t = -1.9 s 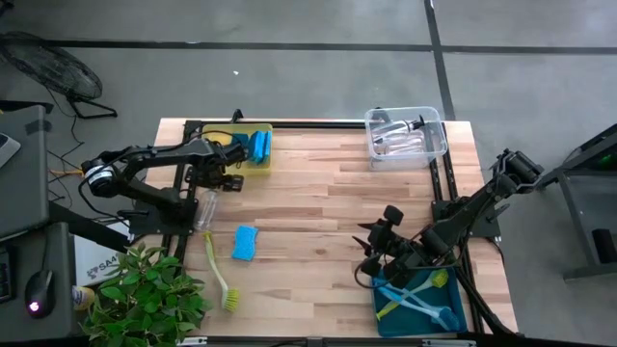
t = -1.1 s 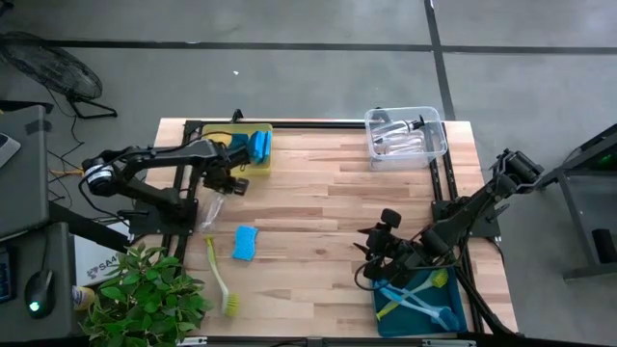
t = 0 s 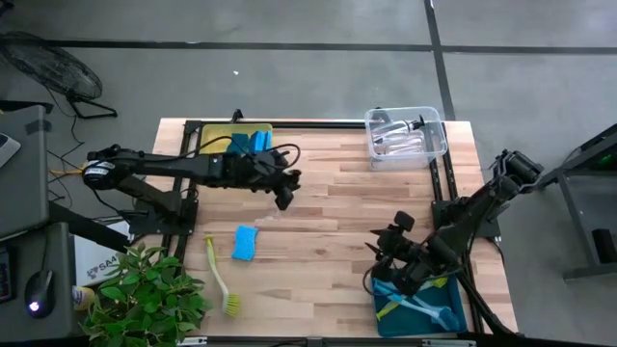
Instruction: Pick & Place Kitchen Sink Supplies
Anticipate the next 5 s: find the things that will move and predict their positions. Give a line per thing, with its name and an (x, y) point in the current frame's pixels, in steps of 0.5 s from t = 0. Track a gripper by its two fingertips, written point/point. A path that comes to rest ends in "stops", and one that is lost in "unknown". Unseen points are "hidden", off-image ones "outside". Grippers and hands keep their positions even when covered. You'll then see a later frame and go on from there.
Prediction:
clear soap dispenser bottle: (277, 200) (301, 198) (322, 197) (325, 199) (326, 199) (324, 199) (322, 199) (323, 198) stops
robot's left gripper: (295, 178)/(299, 184) (318, 168)/(321, 175) (336, 179)/(334, 187) (336, 183)/(334, 192) stops
robot's right gripper: (365, 242)/(370, 231) (382, 238)/(387, 228) (371, 219)/(378, 209) (349, 219)/(358, 201) (339, 215)/(346, 194) (331, 209)/(335, 187) (330, 212)/(330, 190) (329, 213)/(331, 189) (320, 213)/(323, 186) stops

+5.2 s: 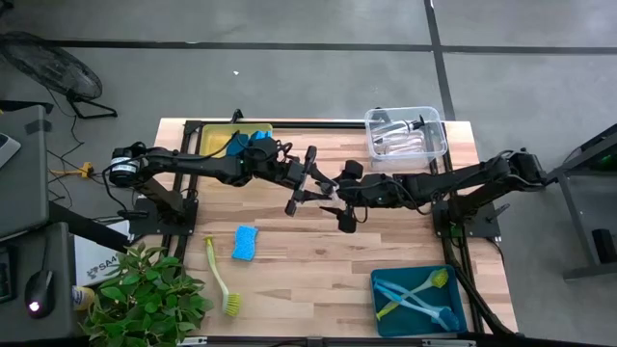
clear soap dispenser bottle: (327, 196) (337, 191) (347, 186) (365, 167) (382, 148) (388, 138) stops
robot's left gripper: (336, 184)/(333, 196) (336, 178)/(329, 201) (320, 176)/(315, 198) (317, 174)/(313, 196) stops
robot's right gripper: (320, 208)/(323, 186) (321, 207)/(324, 186) (337, 195)/(343, 174) (376, 161)/(386, 143) (400, 139)/(409, 122) (412, 137)/(415, 118) (414, 138)/(414, 120) (416, 140)/(416, 121) (419, 141)/(419, 119) (420, 142)/(421, 119) (415, 147)/(418, 124)

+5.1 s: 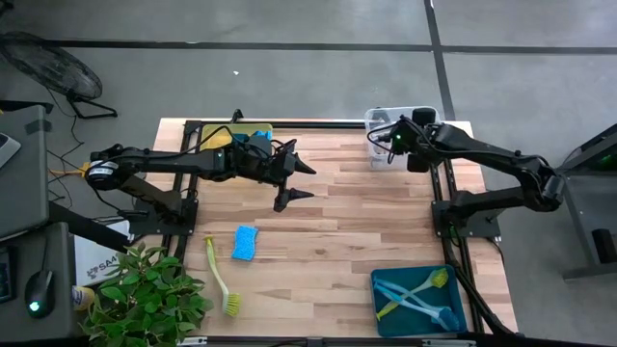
robot's left gripper: (316, 173)/(314, 194) (316, 173)/(314, 194) (315, 173)/(314, 194) (315, 172)/(314, 193) (315, 172)/(314, 193) (315, 172)/(314, 193) (315, 172)/(314, 193) (314, 170)/(314, 191) (314, 169)/(314, 190) (306, 174)/(307, 194) (275, 192)/(278, 211)
robot's right gripper: (415, 147)/(418, 124) (412, 149)/(414, 125) (408, 148)/(413, 124) (406, 149)/(411, 125) (409, 148)/(414, 124) (409, 148)/(413, 124) (407, 151)/(412, 126) (411, 146)/(414, 121) (408, 142)/(412, 117) (389, 146)/(400, 118) (375, 176)/(380, 148)

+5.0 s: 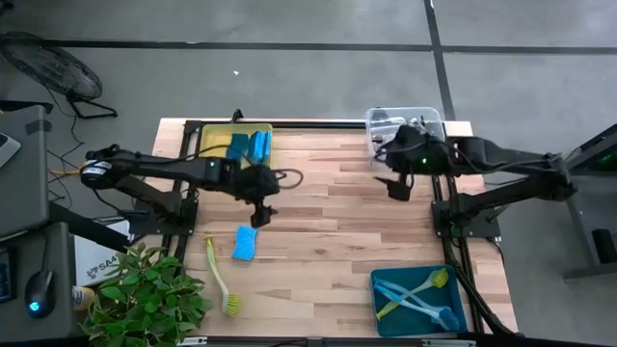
blue sponge: (245, 243) (245, 243) (245, 243) (245, 243) (244, 242) (246, 241) (255, 235) (266, 222) (280, 196) (284, 166) (262, 137)
robot's left gripper: (275, 192)/(278, 211) (258, 212)/(260, 231) (247, 220)/(248, 236) (248, 222)/(249, 236) (245, 224)/(246, 238) (245, 229)/(246, 235) (250, 233)/(250, 233) (269, 212)/(269, 212) (280, 171)/(280, 171) (276, 156)/(276, 156) (252, 132)/(252, 132)
robot's right gripper: (375, 176)/(380, 148) (360, 214)/(361, 187) (357, 236)/(356, 208) (360, 246)/(358, 217) (360, 245)/(359, 216) (359, 245)/(358, 216) (358, 245)/(357, 215) (346, 249)/(347, 221) (322, 243)/(330, 216) (312, 231)/(322, 205) (313, 237)/(323, 210)

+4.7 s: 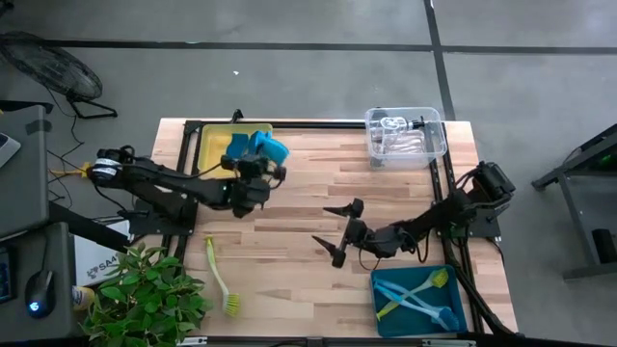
blue sponge: (271, 148) (255, 130) (250, 132) (250, 134) (251, 135) (255, 134) (255, 135) (250, 136) stops
robot's left gripper: (261, 143)/(261, 143) (247, 130)/(247, 130) (236, 137)/(236, 137) (237, 144)/(237, 144) (236, 145)/(237, 144) (237, 143)/(238, 143) (238, 144)/(243, 139) (243, 141)/(251, 137) (264, 149)/(272, 150) (267, 171)/(275, 175) (258, 193)/(265, 199)

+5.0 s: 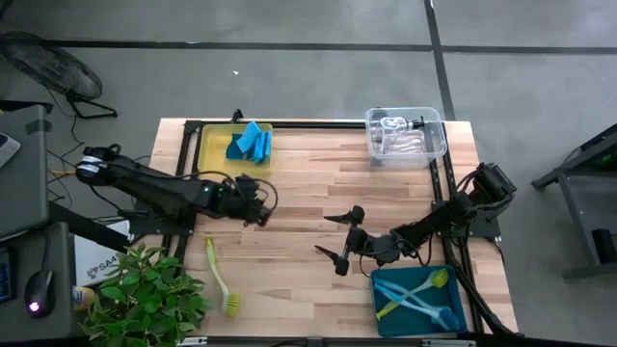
leafy potted plant: (147, 299) (147, 299) (147, 299) (147, 299) (153, 296) (169, 287) (165, 290) (148, 298) stops
robot's left gripper: (258, 193)/(265, 199) (244, 223)/(244, 233) (232, 242)/(229, 252) (218, 258)/(213, 267) (216, 257)/(210, 265) (218, 257)/(211, 264) (218, 259)/(211, 267) (221, 258)/(215, 267) (226, 250)/(217, 265) (221, 235)/(213, 254) (216, 242)/(205, 260)

